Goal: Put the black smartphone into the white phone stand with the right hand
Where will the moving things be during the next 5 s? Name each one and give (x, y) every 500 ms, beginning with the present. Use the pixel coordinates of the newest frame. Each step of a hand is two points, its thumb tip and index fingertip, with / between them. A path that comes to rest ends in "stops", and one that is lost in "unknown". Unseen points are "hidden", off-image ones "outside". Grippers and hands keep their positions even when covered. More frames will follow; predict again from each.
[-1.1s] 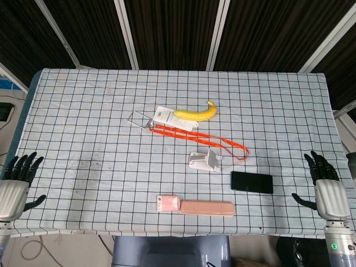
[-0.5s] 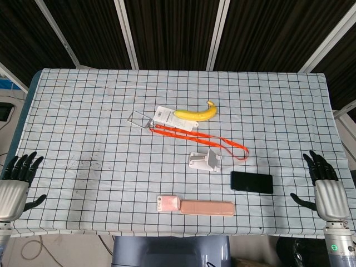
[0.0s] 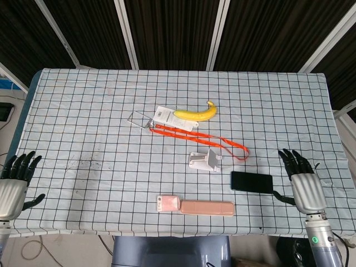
black smartphone: (251, 182) (251, 182) (251, 182) (251, 182) (251, 182) (251, 182) (251, 182) (251, 182) (251, 183) (247, 178) (237, 168)
right robot hand: (273, 192)/(279, 151) (256, 193)/(256, 158) (250, 196)/(250, 165) (250, 195)/(249, 165) (248, 195)/(248, 168) (248, 193)/(248, 169) (248, 193)/(248, 170) (248, 192)/(249, 171) (247, 193)/(249, 172) (243, 189)/(245, 168) (233, 179)/(236, 158)

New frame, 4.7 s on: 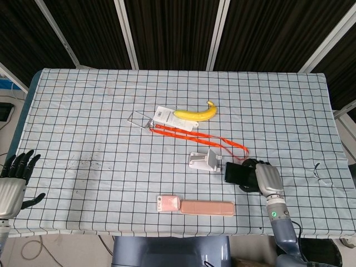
black smartphone: (244, 175) (233, 163) (222, 152) (217, 147) (214, 150) (213, 151) (213, 152) (213, 153) (213, 154) stops
right robot hand: (240, 186)/(243, 165) (229, 174)/(231, 154) (219, 164)/(221, 145) (214, 160)/(215, 141) (211, 161)/(213, 143) (209, 162)/(211, 145) (209, 162)/(212, 146) (209, 163)/(212, 146) (209, 163)/(212, 146) (210, 166)/(217, 141) (214, 169)/(228, 136)

